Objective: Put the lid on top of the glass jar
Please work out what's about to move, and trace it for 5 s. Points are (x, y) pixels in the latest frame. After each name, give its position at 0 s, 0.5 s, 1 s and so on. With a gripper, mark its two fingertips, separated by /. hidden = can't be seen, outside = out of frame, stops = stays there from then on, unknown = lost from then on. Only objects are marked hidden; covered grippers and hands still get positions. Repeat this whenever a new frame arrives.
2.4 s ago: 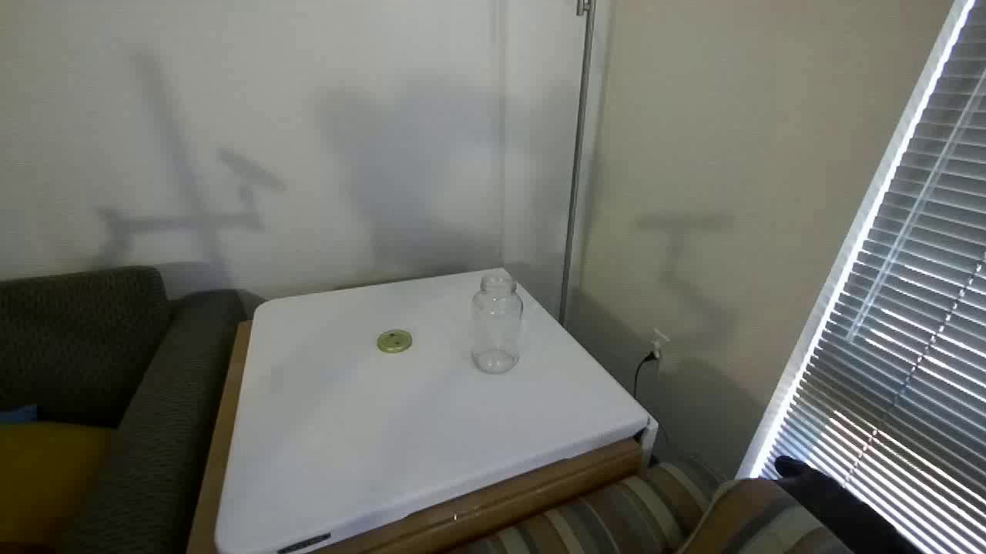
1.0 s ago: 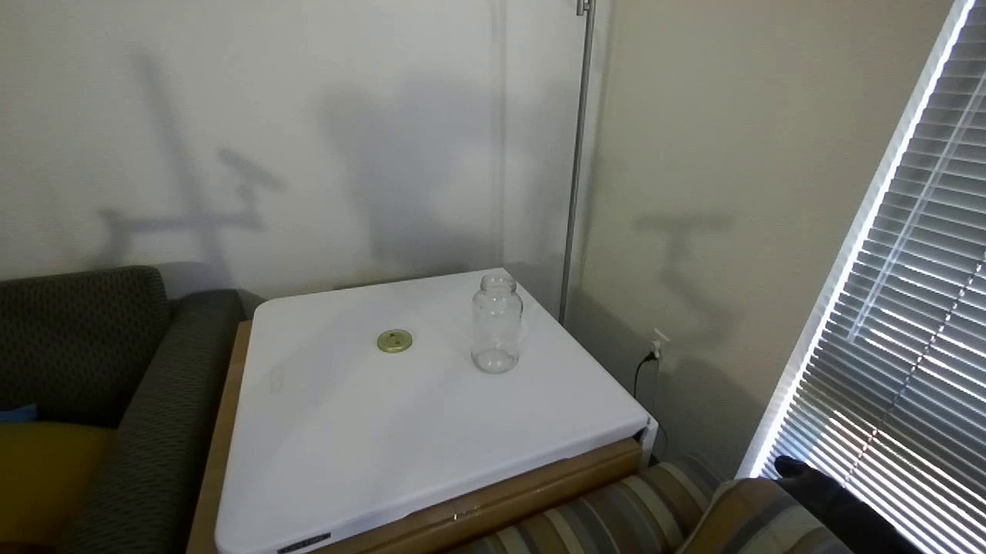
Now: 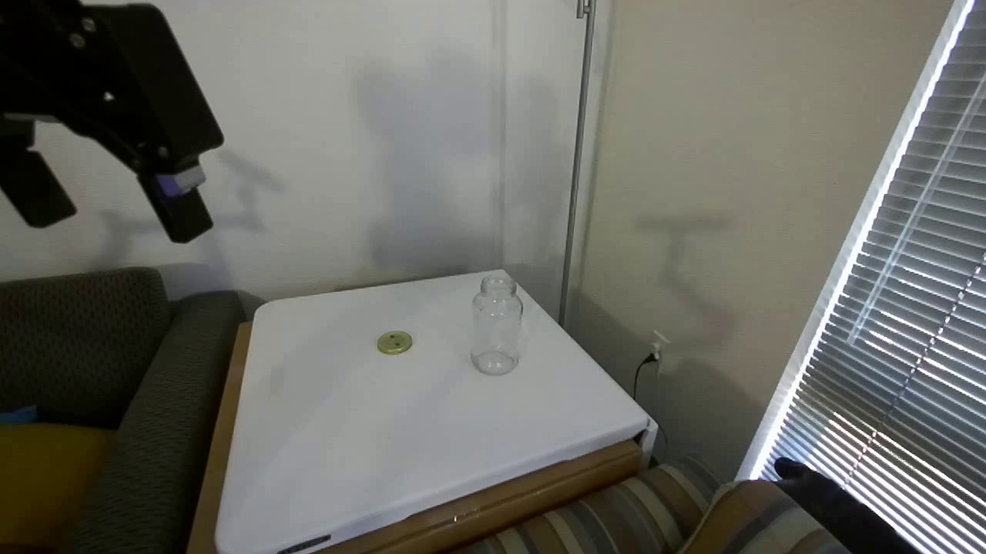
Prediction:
gripper: (195, 224)/(65, 215) (241, 209)/(133, 200) (332, 226)/(252, 222) (317, 229)/(246, 219) (299, 235)/(253, 214) (312, 239)/(267, 224) (354, 276)/(316, 260) (351, 290)/(314, 272) (331, 319)/(295, 304) (375, 338)/(341, 324) (384, 344)/(354, 328)

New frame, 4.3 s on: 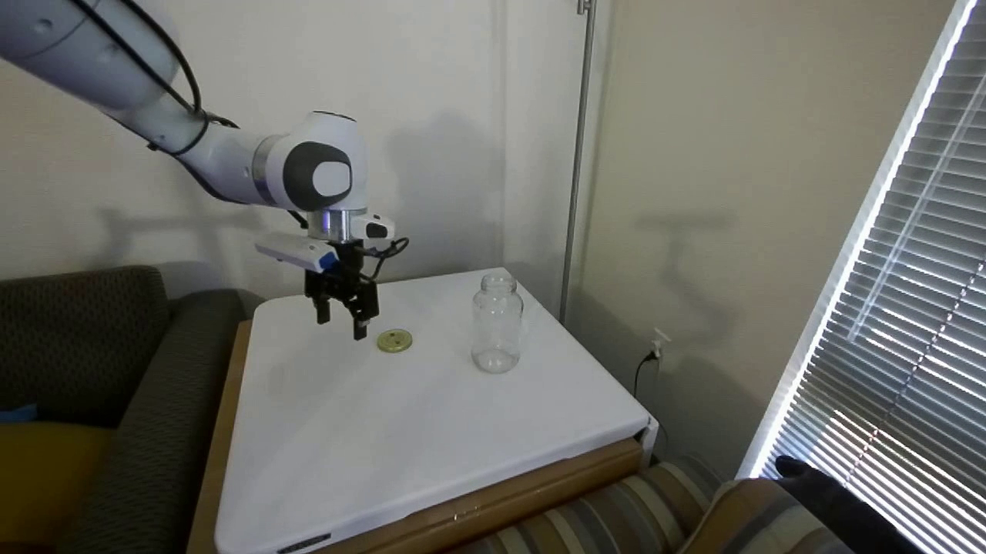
gold jar lid: (394, 342) (394, 342) (394, 342) (394, 342) (394, 342) (394, 342) (394, 342) (394, 341) (392, 336) (391, 309) (408, 275)
gripper: (360, 336)/(326, 322) (383, 341)/(351, 326) (397, 341)/(371, 326) (412, 342)/(390, 327) (412, 346)/(392, 328) (410, 342)/(391, 321) (404, 345)/(385, 324) (405, 347)/(388, 327) (406, 343)/(390, 328) (404, 311)/(386, 299) (413, 271)/(392, 262)

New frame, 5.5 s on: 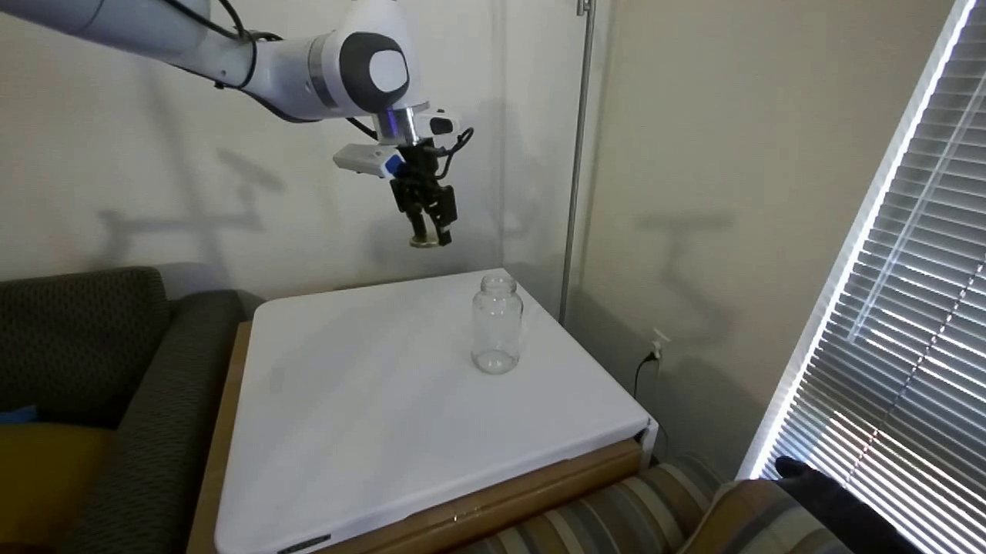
gold jar lid: (427, 240) (461, 237) (481, 246) (491, 263) (490, 275) (495, 275) (496, 279) (496, 281) (493, 282) (484, 283) (466, 286)
clear glass jar: (496, 325) (496, 325) (496, 325) (496, 325) (496, 325) (496, 325) (496, 325) (496, 325) (494, 325) (486, 326) (475, 329)
gripper: (446, 241)/(423, 234) (482, 238)/(458, 230) (503, 247)/(479, 238) (508, 270)/(486, 257) (507, 283)/(486, 267) (514, 278)/(492, 262) (514, 287)/(493, 270) (513, 289)/(493, 272) (513, 289)/(493, 271) (502, 292)/(483, 272) (482, 299)/(464, 278)

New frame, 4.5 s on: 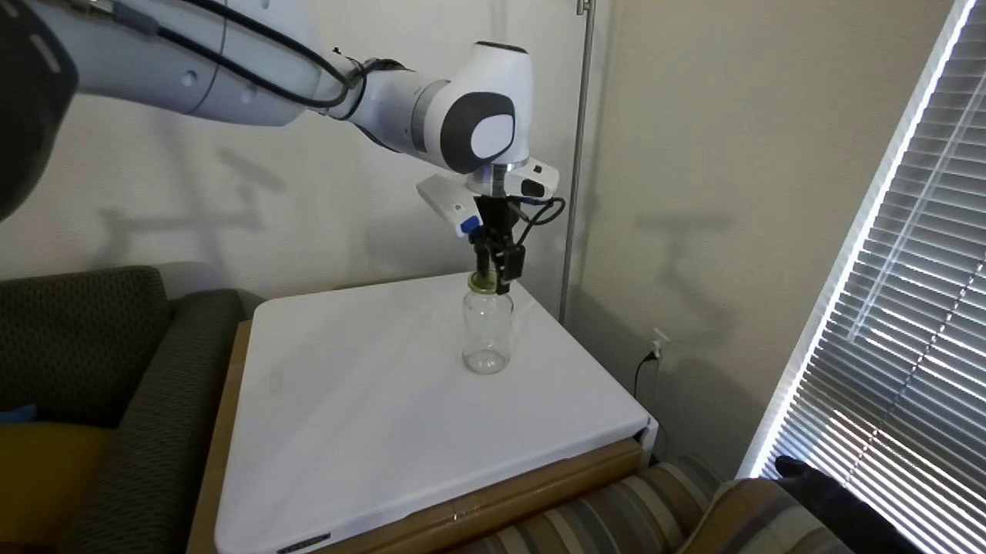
gold jar lid: (485, 283) (467, 286) (461, 284) (459, 277) (462, 280) (465, 285) stops
gripper: (503, 291)/(485, 272) (483, 299)/(465, 278) (480, 296)/(462, 276) (477, 287)/(459, 267) (478, 293)/(460, 273) (482, 295)/(464, 275) (486, 291)/(467, 273) (487, 292)/(468, 274) (490, 292)/(470, 274) (492, 293)/(468, 270) (491, 274)/(464, 252)

